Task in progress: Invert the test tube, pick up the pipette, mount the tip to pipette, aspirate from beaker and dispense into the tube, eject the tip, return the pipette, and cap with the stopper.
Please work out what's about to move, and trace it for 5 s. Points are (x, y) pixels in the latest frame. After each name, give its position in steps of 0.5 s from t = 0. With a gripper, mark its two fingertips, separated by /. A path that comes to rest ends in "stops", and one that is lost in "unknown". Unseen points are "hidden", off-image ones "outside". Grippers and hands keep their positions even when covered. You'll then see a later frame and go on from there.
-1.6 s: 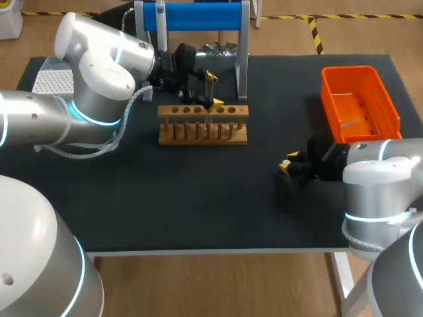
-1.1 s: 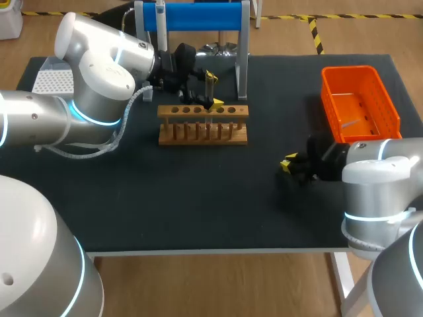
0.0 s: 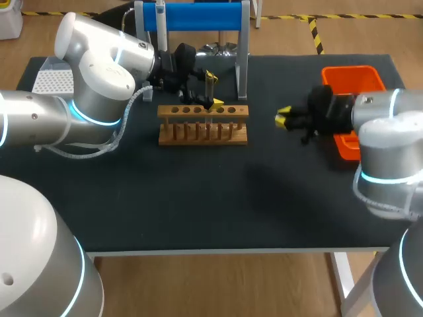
small white stopper: (278, 118) (263, 100) (248, 82) (233, 64) (221, 62) (215, 63) (211, 63) (209, 65) (209, 68) stops
robot's right gripper: (274, 122)/(276, 118) (259, 88)/(261, 83) (246, 75)/(246, 70) (229, 68)/(229, 64) (218, 66)/(218, 62) (211, 69)/(211, 64) (208, 68)/(208, 64) (206, 70)/(206, 66) stops

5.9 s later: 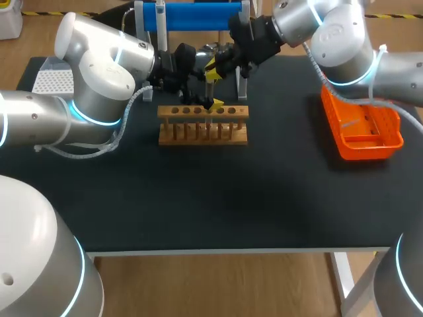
robot's right gripper: (205, 79)/(205, 75) (205, 78)/(205, 65) (213, 76)/(211, 58) (211, 65)/(211, 64) (206, 67)/(206, 67) (204, 69)/(204, 69) (203, 72)/(203, 72) (202, 61)/(202, 61) (222, 54)/(221, 42) (238, 70)/(238, 45) (238, 71)/(238, 46)

